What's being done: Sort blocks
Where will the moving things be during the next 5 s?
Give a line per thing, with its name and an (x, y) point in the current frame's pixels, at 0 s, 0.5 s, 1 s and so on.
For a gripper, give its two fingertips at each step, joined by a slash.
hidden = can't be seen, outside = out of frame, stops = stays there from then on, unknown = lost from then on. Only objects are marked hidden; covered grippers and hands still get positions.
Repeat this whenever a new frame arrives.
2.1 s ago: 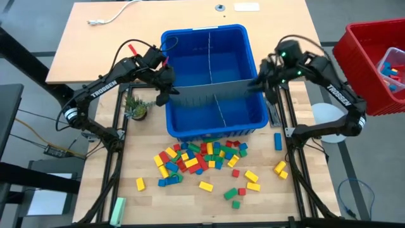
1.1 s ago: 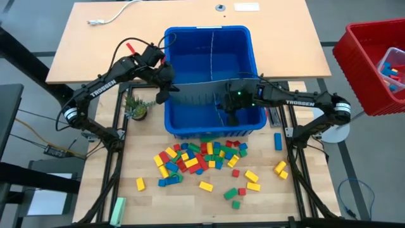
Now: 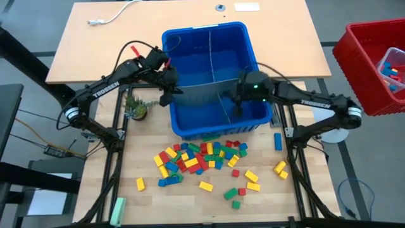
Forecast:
blue plastic bin: (216, 80) (217, 80) (217, 80) (217, 80) (218, 79) (219, 79) (219, 80) (219, 80) (220, 81) (222, 81) (224, 81)
gray slotted divider: (213, 93) (214, 93) (216, 91) (216, 91) (216, 91) (217, 91) (217, 91) (217, 92) (218, 92) (219, 92) (222, 92)
robot's left gripper: (183, 93)/(183, 94) (185, 93)/(185, 94) (187, 95)/(187, 96) (189, 99)/(188, 99) (188, 92)/(188, 92) (189, 93)/(189, 93) (189, 93)/(189, 93) (187, 88)/(188, 88) (191, 94)/(191, 94) (194, 93)/(194, 93) (197, 96)/(197, 96)
robot's right gripper: (222, 92)/(222, 91) (227, 91)/(227, 90) (221, 100)/(221, 100) (223, 97)/(223, 96) (229, 88)/(229, 88) (234, 73)/(235, 72) (238, 81)/(239, 74) (239, 78)/(239, 78) (243, 82)/(243, 82) (245, 85)/(245, 85) (246, 86)/(246, 86)

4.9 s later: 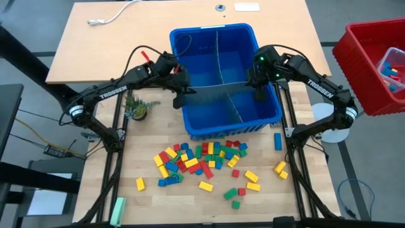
gray slotted divider: (221, 92) (223, 93) (225, 92) (225, 91) (225, 90) (225, 88) (225, 85) stops
robot's left gripper: (197, 94)/(197, 95) (198, 99)/(198, 99) (200, 97)/(200, 98) (200, 96)/(200, 97) (201, 95)/(201, 96) (200, 93)/(200, 93) (202, 87)/(202, 88) (200, 92)/(200, 92) stops
robot's right gripper: (246, 86)/(246, 86) (246, 83)/(246, 83) (253, 76)/(254, 71) (255, 92)/(256, 87) (243, 103)/(243, 103) (237, 102)/(237, 102) (232, 101)/(232, 101) (235, 96)/(235, 96) (242, 76)/(242, 76) (246, 67)/(246, 67) (248, 73)/(248, 73)

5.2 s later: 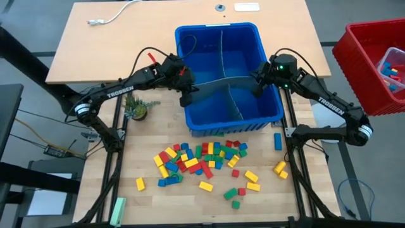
blue plastic bin: (228, 79) (230, 85) (230, 85) (230, 86) (228, 87) stops
gray slotted divider: (227, 85) (229, 94) (229, 96) (229, 98) (227, 99) (226, 101) stops
robot's left gripper: (199, 91)/(199, 92) (200, 95)/(200, 95) (199, 99)/(199, 99) (198, 100)/(198, 101) (199, 93)/(199, 97) (202, 82)/(202, 89) (199, 96)/(200, 102) (208, 89)/(208, 93) (211, 98)/(211, 99) (213, 93)/(213, 94) (200, 96)/(200, 97)
robot's right gripper: (249, 74)/(249, 74) (250, 79)/(250, 79) (249, 85)/(249, 85) (248, 89)/(248, 89) (248, 90)/(248, 90) (250, 85)/(250, 85) (249, 86)/(249, 86) (242, 87)/(242, 87) (235, 96)/(235, 96) (236, 89)/(236, 89) (241, 98)/(241, 98)

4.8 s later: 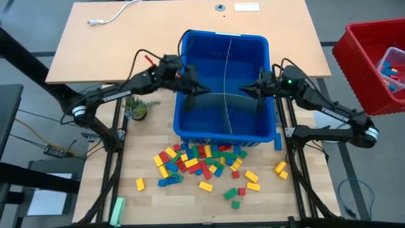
blue plastic bin: (225, 88) (225, 88) (225, 88) (224, 88) (222, 86) (219, 79) (219, 56) (214, 58) (212, 69) (211, 71) (210, 72)
gray slotted divider: (224, 102) (224, 102) (224, 102) (223, 101) (221, 99) (219, 91) (215, 70) (212, 75) (211, 83) stops
long green block: hidden hidden hidden hidden hidden hidden (196, 112) (194, 122) (192, 136) stops
robot's left gripper: (209, 91)/(209, 91) (183, 82)/(183, 83) (176, 68)/(182, 73) (178, 68)/(186, 71) (181, 68)/(187, 70) (183, 62)/(187, 64) (181, 36)/(184, 37) (175, 48)/(179, 48) (174, 60)/(178, 61) (169, 53)/(177, 54) (173, 33)/(181, 39)
robot's right gripper: (238, 88)/(238, 88) (252, 85)/(252, 85) (264, 72)/(270, 68) (262, 78)/(270, 75) (259, 79)/(264, 77) (256, 69)/(260, 68) (255, 49)/(258, 48) (248, 49)/(251, 48) (246, 59)/(250, 58) (246, 50)/(254, 47) (251, 43)/(258, 38)

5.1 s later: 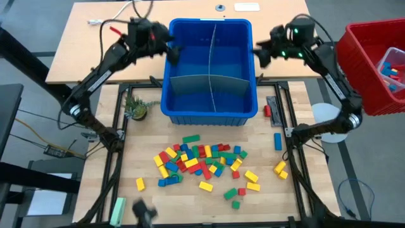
green cube: (243, 155) (243, 155) (243, 155) (243, 155) hidden hidden (239, 108) hidden hidden hidden hidden
robot's left gripper: (177, 39)/(184, 48) (188, 90)/(191, 102) (192, 115)/(196, 127) (196, 114)/(200, 126) (196, 114)/(200, 126) (196, 115)/(200, 127) (196, 113)/(200, 125) stops
robot's right gripper: (249, 53)/(255, 47) (254, 120)/(253, 113) (251, 160)/(250, 153) (247, 160)/(249, 154) (242, 157)/(245, 151) (243, 153)/(245, 149) (236, 109)/(238, 104) (238, 70)/(241, 67) (234, 59)/(239, 57) (236, 67)/(242, 62) (242, 138)/(240, 129)

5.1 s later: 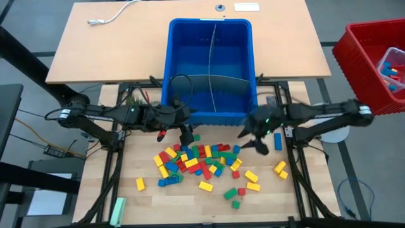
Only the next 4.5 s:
long green block: (228, 155) (228, 155) (228, 155) (227, 150) (230, 106) (235, 61) (236, 66) (237, 77) stops
robot's left gripper: (198, 111)/(202, 123) (198, 111)/(202, 123) (198, 111)/(202, 123) (198, 111)/(202, 123) (177, 93)/(183, 105) (173, 94)/(179, 106) (171, 95)/(177, 107) (178, 103)/(183, 115) (175, 119)/(179, 130) (172, 137)/(176, 146)
robot's right gripper: (241, 148)/(238, 139) (234, 157)/(233, 150) (230, 161)/(230, 155) (230, 154)/(230, 152) (228, 105)/(229, 103) (239, 54)/(241, 52) (235, 53)/(241, 49) (237, 93)/(239, 84) (235, 138)/(234, 130) (231, 143)/(232, 135)

